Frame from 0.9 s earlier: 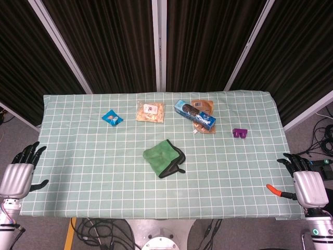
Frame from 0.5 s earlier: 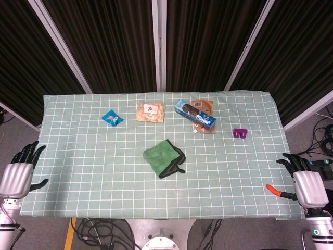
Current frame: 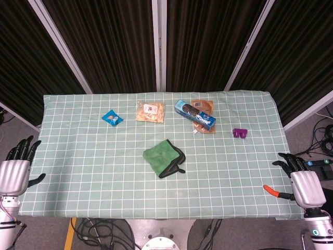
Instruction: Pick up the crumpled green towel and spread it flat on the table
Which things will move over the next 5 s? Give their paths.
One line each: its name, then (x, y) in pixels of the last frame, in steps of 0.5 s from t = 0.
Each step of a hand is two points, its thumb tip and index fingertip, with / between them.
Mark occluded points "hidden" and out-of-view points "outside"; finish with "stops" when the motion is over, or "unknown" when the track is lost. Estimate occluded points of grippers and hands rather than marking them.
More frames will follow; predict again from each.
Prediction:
green towel: (164, 158) (164, 158) (164, 158) (164, 158) (164, 158) (163, 149) (155, 139) (144, 134) (135, 138) (134, 136) (133, 135)
left robot hand: (45, 174)/(41, 141) (44, 174)/(39, 140) (43, 172)/(36, 139) (44, 171)/(37, 138) (57, 167)/(53, 139) (83, 156)/(81, 132) (103, 146)/(99, 124) (114, 139)/(107, 123) (115, 139)/(109, 126) (119, 143)/(113, 127) (118, 148)/(114, 128)
right robot hand: (264, 186)/(273, 163) (229, 179)/(229, 160) (197, 168)/(194, 153) (178, 161)/(173, 149) (172, 157)/(165, 149) (163, 145)/(156, 137) (151, 131)/(144, 119) (140, 125)/(130, 108) (125, 128)/(115, 108) (121, 129)/(114, 105) (123, 128)/(118, 102)

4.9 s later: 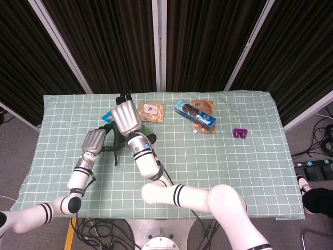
green towel: (133, 135) (133, 135) (135, 134) (133, 131) (128, 121) (128, 124) (138, 142) (143, 152) (146, 158) stops
left robot hand: (118, 148)/(114, 127) (116, 147)/(111, 131) (111, 141)/(107, 140) (97, 129)/(93, 128) (82, 112)/(77, 113) (90, 126)/(86, 126) (105, 153)/(102, 152) (113, 169)/(116, 158) (115, 174)/(121, 155) (94, 167)/(95, 143) (57, 159)/(51, 134)
right robot hand: (122, 128)/(117, 103) (125, 127)/(124, 98) (130, 132)/(131, 101) (140, 126)/(145, 110) (150, 116)/(158, 113) (157, 126)/(164, 124) (166, 150)/(171, 147) (168, 169)/(174, 159) (172, 178)/(178, 161) (200, 169)/(203, 149) (245, 156)/(245, 136)

